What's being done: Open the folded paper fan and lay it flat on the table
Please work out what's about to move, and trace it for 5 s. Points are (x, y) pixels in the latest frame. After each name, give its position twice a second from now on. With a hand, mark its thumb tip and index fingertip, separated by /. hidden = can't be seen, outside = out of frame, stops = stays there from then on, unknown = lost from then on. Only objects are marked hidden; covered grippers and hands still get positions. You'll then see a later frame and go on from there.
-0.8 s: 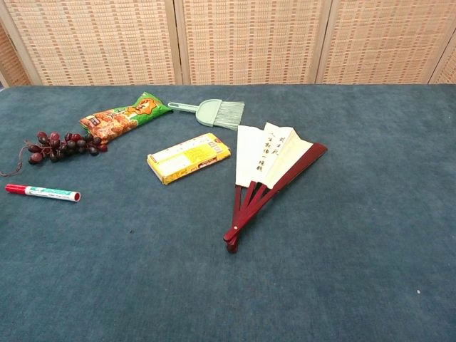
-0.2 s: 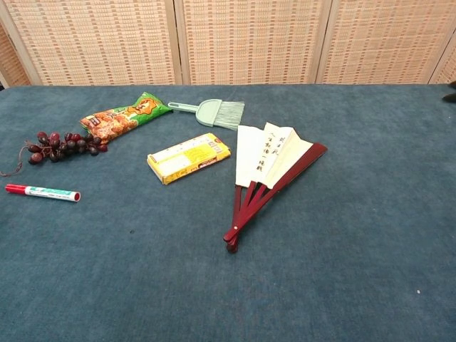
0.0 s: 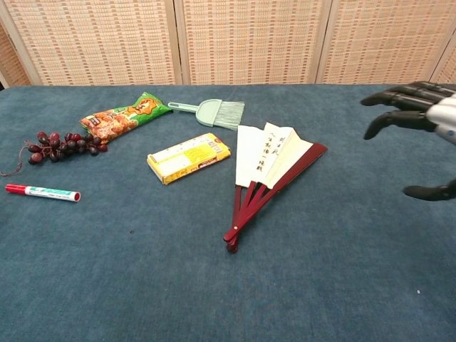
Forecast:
paper folding fan with red ribs: (268, 168) (268, 168) (268, 168) (265, 167) (262, 164) (256, 152) (238, 105) (219, 64) (199, 36) (173, 47) (167, 58)
left robot hand: outside outside outside outside outside outside outside outside (97, 111)/(109, 86) (130, 93)/(136, 76) (140, 90)/(134, 79)
right robot hand: (404, 190)/(366, 138) (333, 180)/(312, 152) (284, 188)/(271, 168) (280, 186)/(271, 174) (273, 179)/(271, 173) (270, 156)/(268, 151) (255, 96)/(252, 87) (223, 42)/(224, 36) (190, 5)/(194, 0) (165, 17)/(170, 1) (161, 31)/(165, 13)

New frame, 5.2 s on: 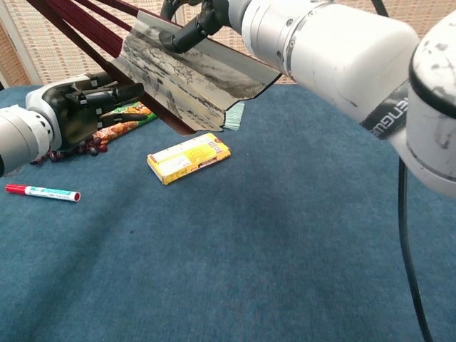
paper folding fan with red ribs: (167, 62) (163, 63) (162, 61) (178, 51) (194, 75) (199, 74) (209, 85) (208, 117) (206, 163) (211, 200) (211, 197)
left robot hand: (142, 88)/(133, 80) (140, 85)/(131, 80) (127, 80)/(119, 76) (97, 63)/(92, 54) (59, 47)/(48, 31) (57, 37)/(47, 22) (75, 68)/(75, 56) (77, 115)/(73, 95) (75, 169)/(71, 132) (72, 191)/(91, 139) (64, 170)/(83, 114)
right robot hand: (160, 36)/(165, 19) (157, 42)/(162, 25) (166, 35)/(171, 18) (211, 18)/(213, 1) (250, 22)/(252, 0) (271, 28)/(267, 7) (269, 64)/(263, 46) (290, 118)/(276, 103) (325, 186)/(262, 115) (381, 252)/(302, 174) (424, 261)/(340, 172)

